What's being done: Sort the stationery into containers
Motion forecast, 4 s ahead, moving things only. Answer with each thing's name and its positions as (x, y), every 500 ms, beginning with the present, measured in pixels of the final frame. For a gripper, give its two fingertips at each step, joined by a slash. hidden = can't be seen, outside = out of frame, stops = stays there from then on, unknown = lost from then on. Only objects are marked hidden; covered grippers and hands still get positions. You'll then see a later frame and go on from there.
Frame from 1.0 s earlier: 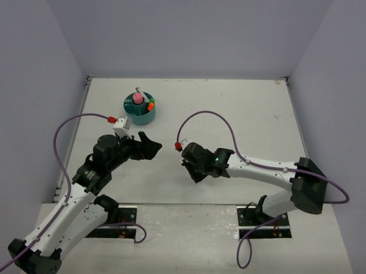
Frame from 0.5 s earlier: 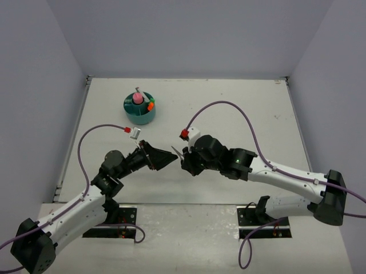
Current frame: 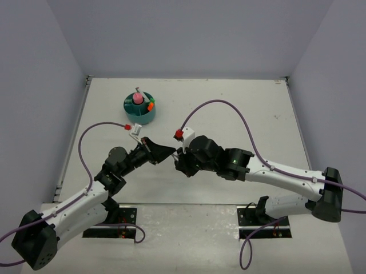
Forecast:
small black-handled scissors: (176, 158) (167, 141) (140, 113) (136, 113) (134, 113) stops
robot's left gripper: (174, 148)/(175, 149) (167, 132)/(167, 132) (120, 100)/(120, 100) (121, 100)/(121, 100) (124, 102)/(124, 102) (120, 110)/(130, 98) (107, 114)/(127, 104) (98, 136)/(120, 131) (93, 137)/(115, 131)
robot's right gripper: (176, 168)/(176, 168) (169, 168)/(186, 157) (198, 158)/(216, 151) (203, 158)/(221, 152) (202, 158)/(221, 152) (201, 160)/(219, 153) (218, 147)/(239, 144) (244, 135)/(267, 137) (244, 137)/(267, 140)

